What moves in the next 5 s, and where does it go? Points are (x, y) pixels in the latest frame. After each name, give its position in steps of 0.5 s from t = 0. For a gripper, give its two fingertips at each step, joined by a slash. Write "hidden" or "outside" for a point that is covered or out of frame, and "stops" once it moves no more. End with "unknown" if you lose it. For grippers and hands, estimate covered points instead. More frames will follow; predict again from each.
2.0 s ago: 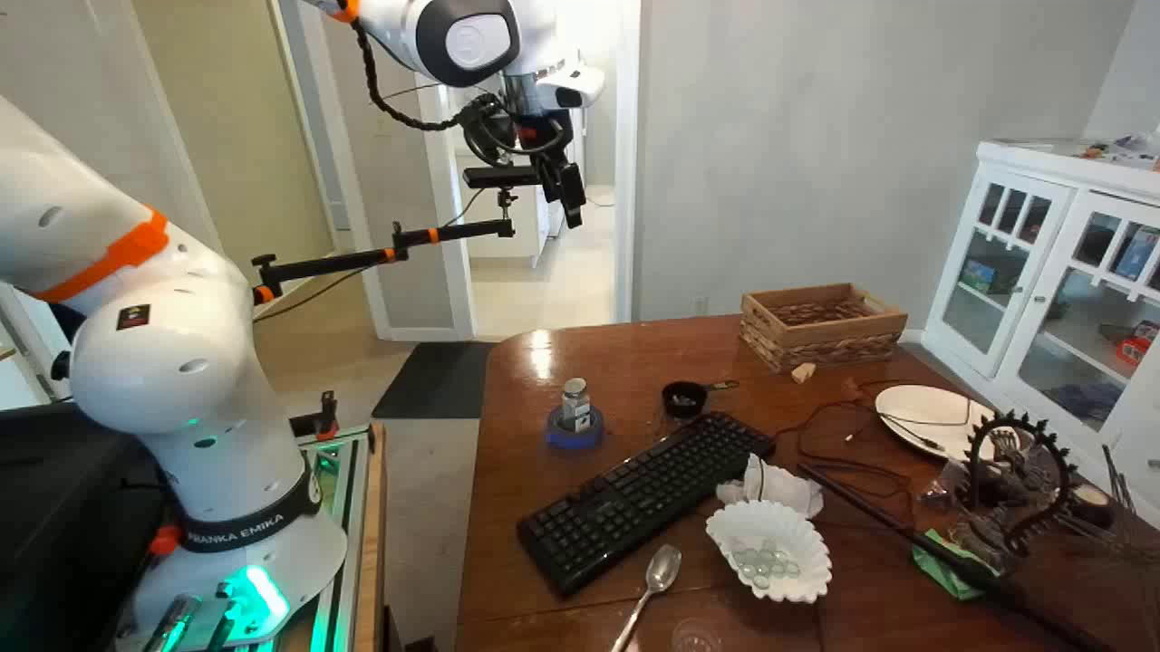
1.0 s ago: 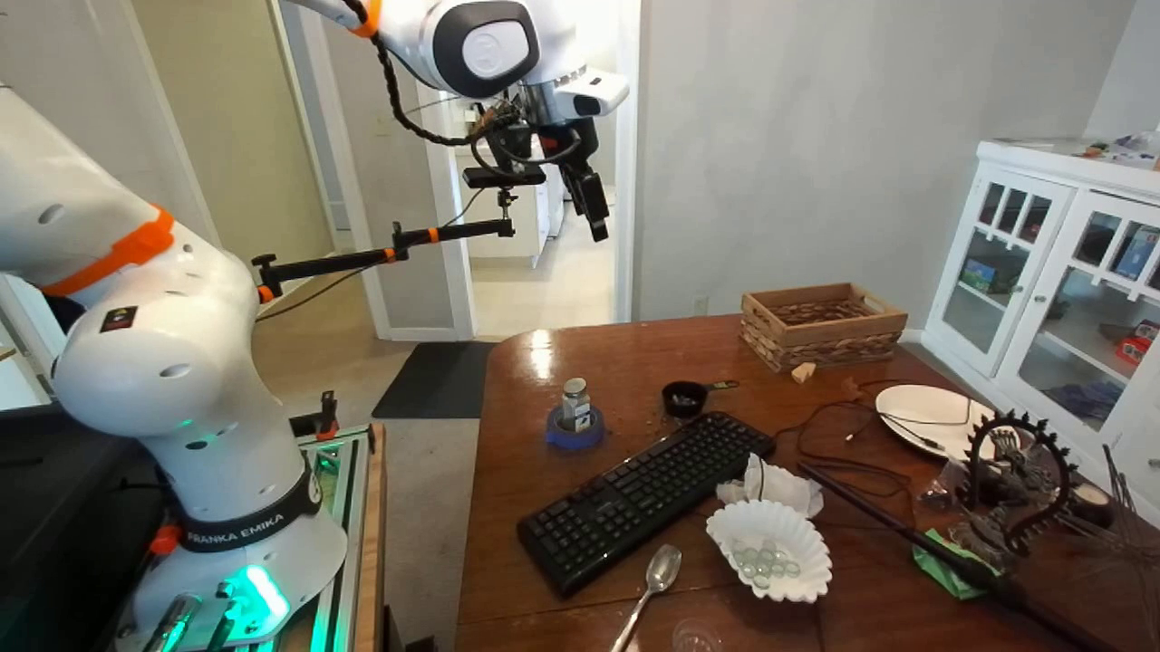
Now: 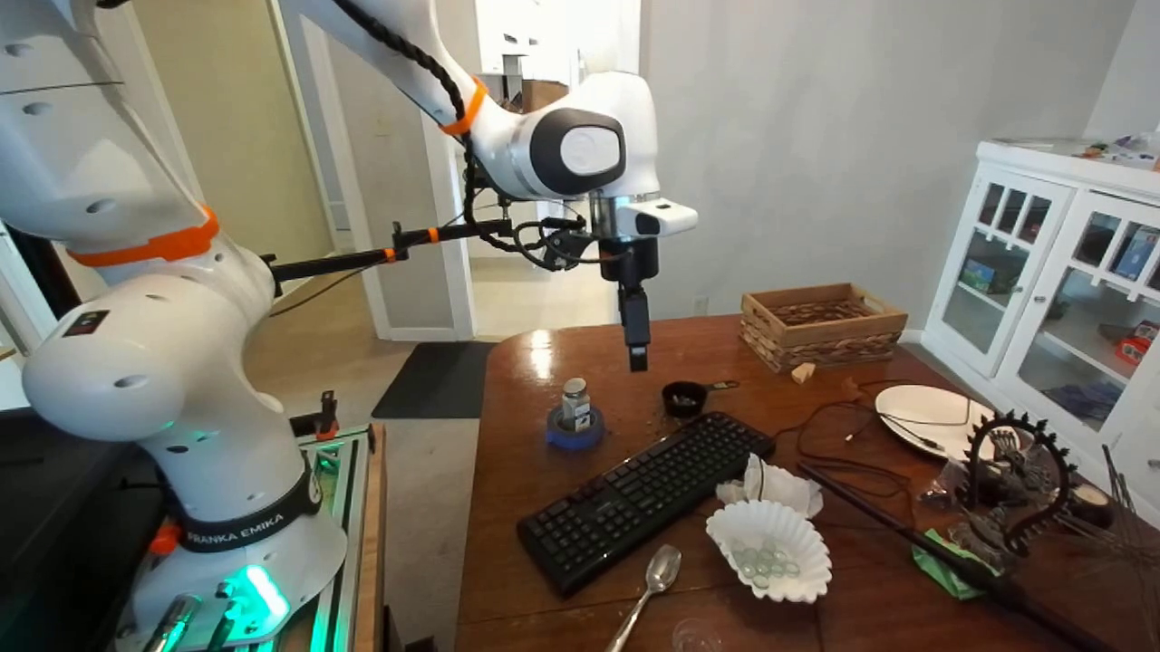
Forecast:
black measuring cup: (689, 397) (689, 397) (689, 397) (692, 397) (696, 397) (700, 396) (702, 389) (687, 367) (656, 344) (639, 350) (620, 357)
gripper: (640, 370)/(633, 346) (650, 391)/(646, 370) (684, 399)/(678, 379) (700, 405)/(693, 384) (706, 411)/(702, 392) (707, 415)/(706, 409) (709, 400)/(709, 399) (694, 378)/(694, 377) (664, 354)/(663, 353) (652, 357)/(651, 357) (632, 361)/(631, 361)

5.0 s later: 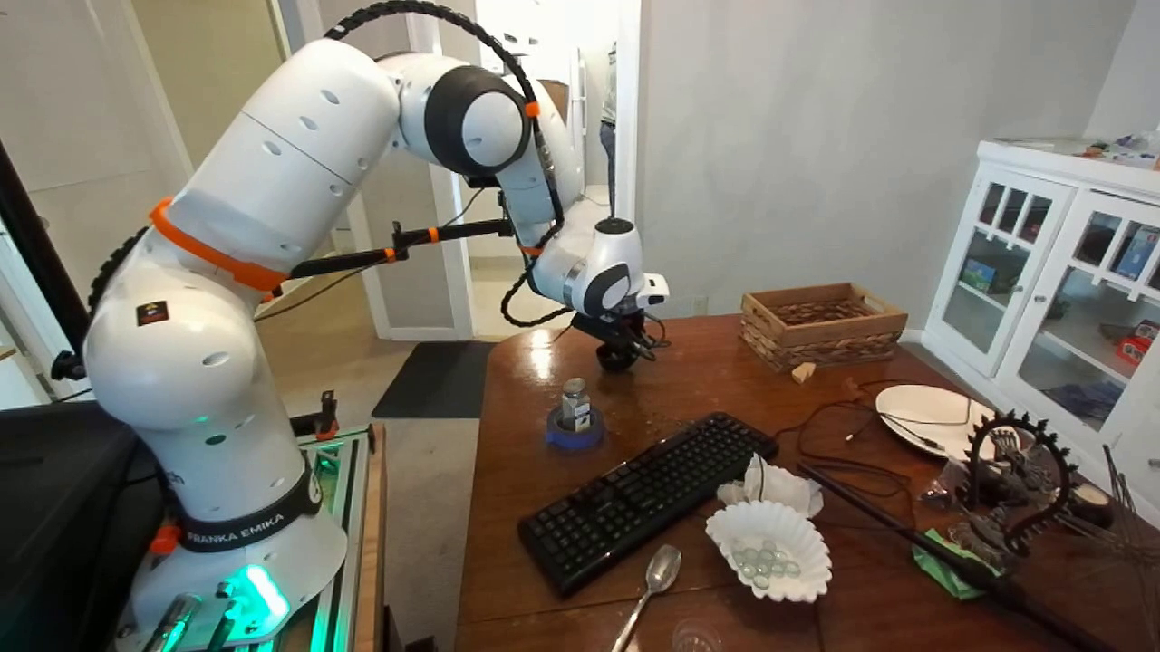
gripper: (632, 361)/(631, 361) (636, 365)/(621, 359) (673, 357)/(644, 338) (728, 411)/(704, 382) (713, 456)/(710, 423) (635, 461)/(660, 439) (609, 497)/(651, 481) (614, 500)/(658, 485) (622, 506)/(662, 487) (662, 486)/(694, 463) (683, 453)/(707, 432)

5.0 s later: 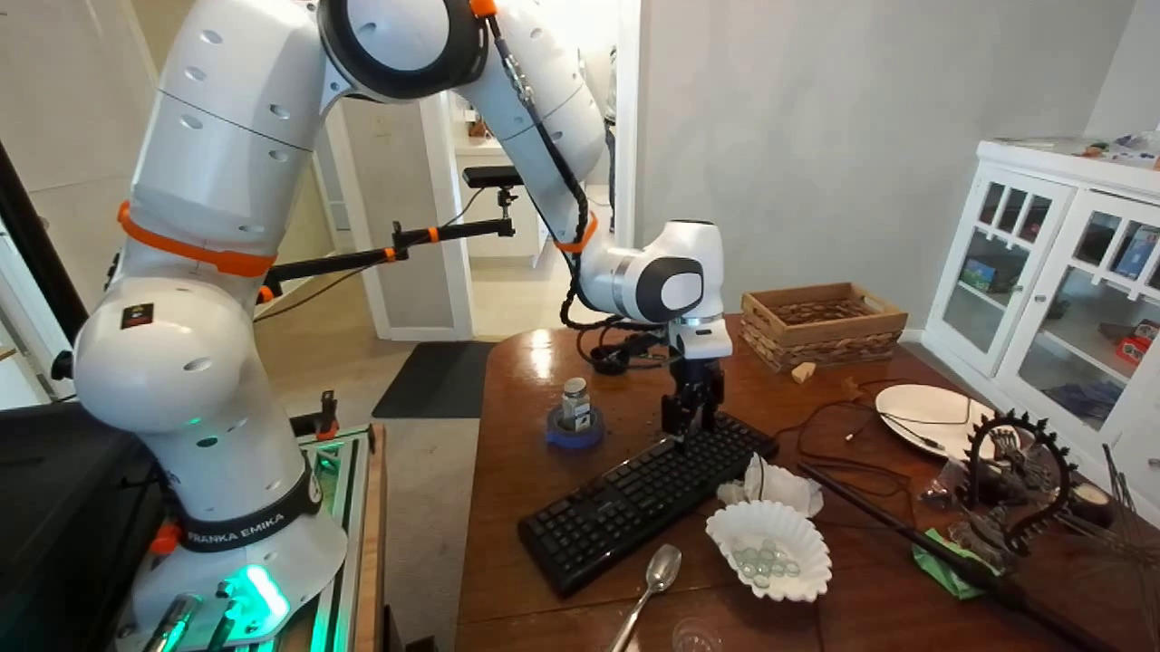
black keyboard: (647, 496) (647, 496) (647, 496) (647, 496) (647, 496) (647, 496) (647, 496) (643, 501) (632, 514) (620, 526) (607, 539)
crumpled white paper: (772, 489) (772, 489) (772, 489) (772, 489) (772, 489) (772, 489) (772, 489) (772, 491) (772, 499) (772, 506) (772, 514)
gripper: (683, 453)/(707, 432) (696, 445)/(723, 423) (697, 445)/(724, 423) (704, 420)/(730, 404) (720, 422)/(747, 414) (740, 441)/(769, 435) (742, 440)/(771, 434) (734, 435)/(762, 428) (729, 448)/(756, 443) (737, 457)/(755, 456) (744, 482)/(751, 483)

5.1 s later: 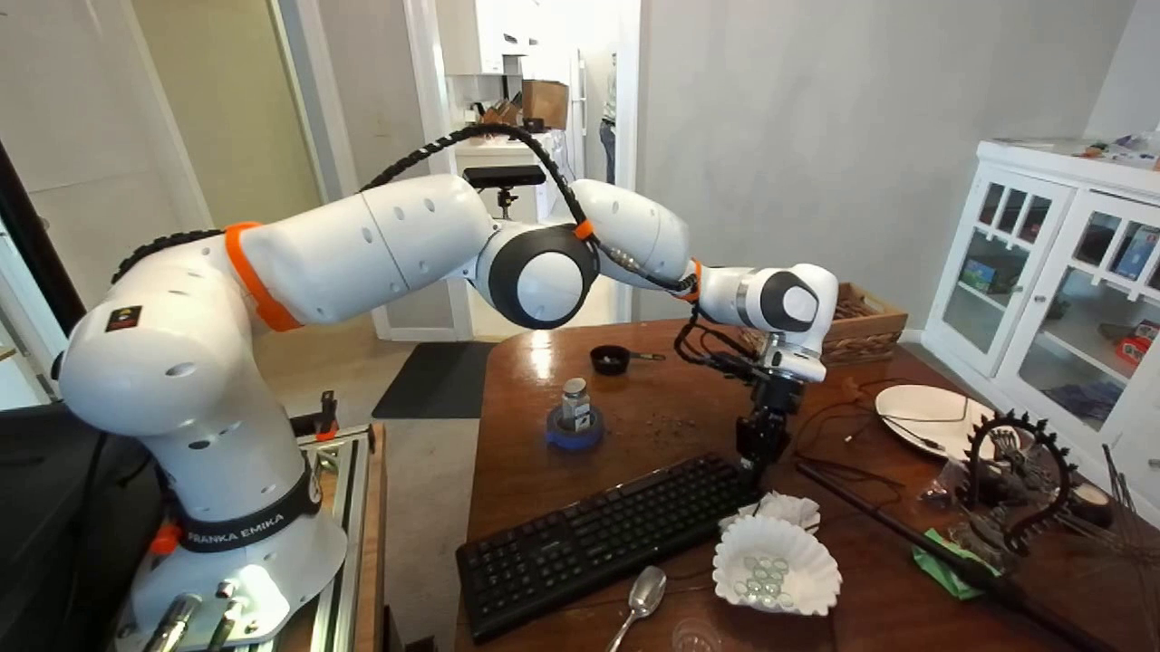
gripper: (747, 484)/(753, 485) (748, 464)/(766, 465) (738, 433)/(751, 431) (725, 460)/(721, 455) (723, 467)/(715, 464) (714, 454)/(706, 450) (712, 469)/(699, 465) (729, 470)/(713, 457) (720, 470)/(702, 456) (720, 471)/(698, 455) (719, 480)/(693, 459)

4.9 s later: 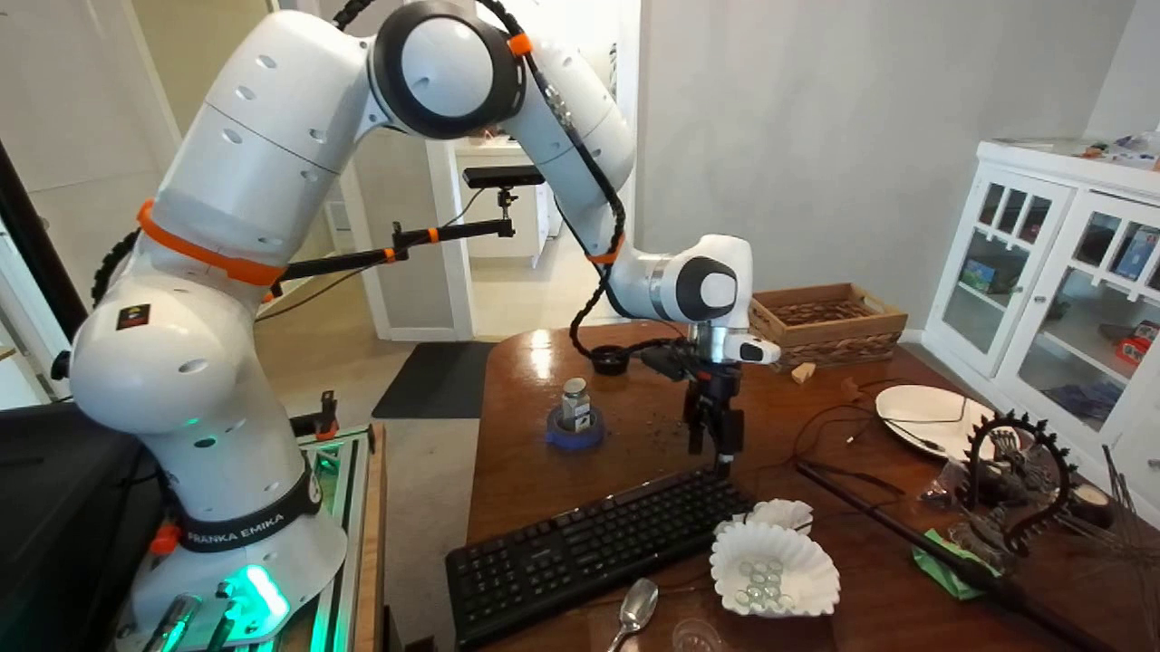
gripper: (723, 475)/(697, 455) (680, 527)/(645, 500) (663, 542)/(618, 519) (665, 545)/(618, 524) (606, 607)/(545, 592) (586, 586)/(525, 579) (573, 546)/(518, 542) (569, 548)/(518, 542) (552, 540)/(503, 535) (539, 532)/(488, 527) (545, 548)/(499, 541)

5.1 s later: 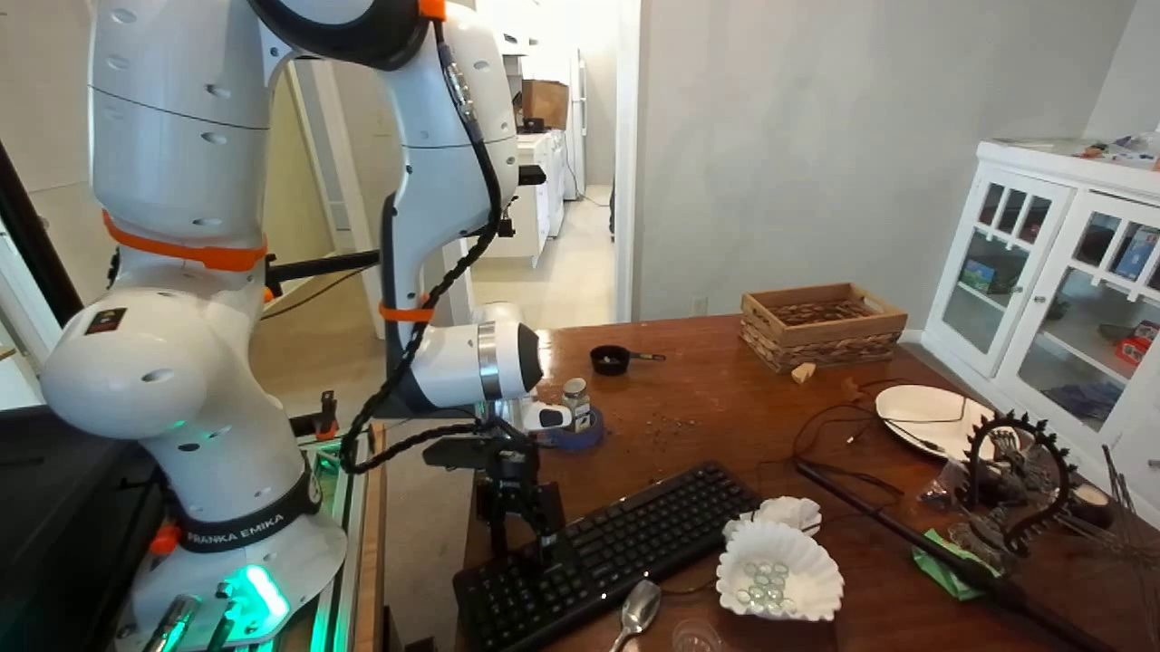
black keyboard: (602, 558) (626, 574) (634, 580) (634, 580) (634, 580) (634, 580) (634, 580) (634, 580) (649, 586) (659, 590) (660, 590)
white scalloped bowl with glass beads: (779, 572) (799, 587) (808, 592) (808, 592) (808, 592) (808, 592) (808, 592) (808, 592) (828, 606) (841, 615) (845, 618)
crumpled white paper: (776, 520) (788, 516) (792, 516) (792, 516) (792, 516) (792, 516) (792, 516) (792, 516) (814, 530) (828, 539) (832, 542)
metal spoon: (633, 621) (667, 639) (681, 643) (681, 643) (681, 643) (681, 643) (681, 643) (681, 643) (699, 646) (710, 648) (712, 648)
gripper: (547, 559)/(504, 550) (557, 626)/(525, 611) (563, 602)/(520, 587) (611, 536)/(568, 524) (645, 498)/(605, 489) (673, 484)/(634, 476) (698, 483)/(660, 476) (715, 489)/(679, 481) (727, 510)/(695, 500) (730, 531)/(704, 519) (732, 505)/(698, 492)

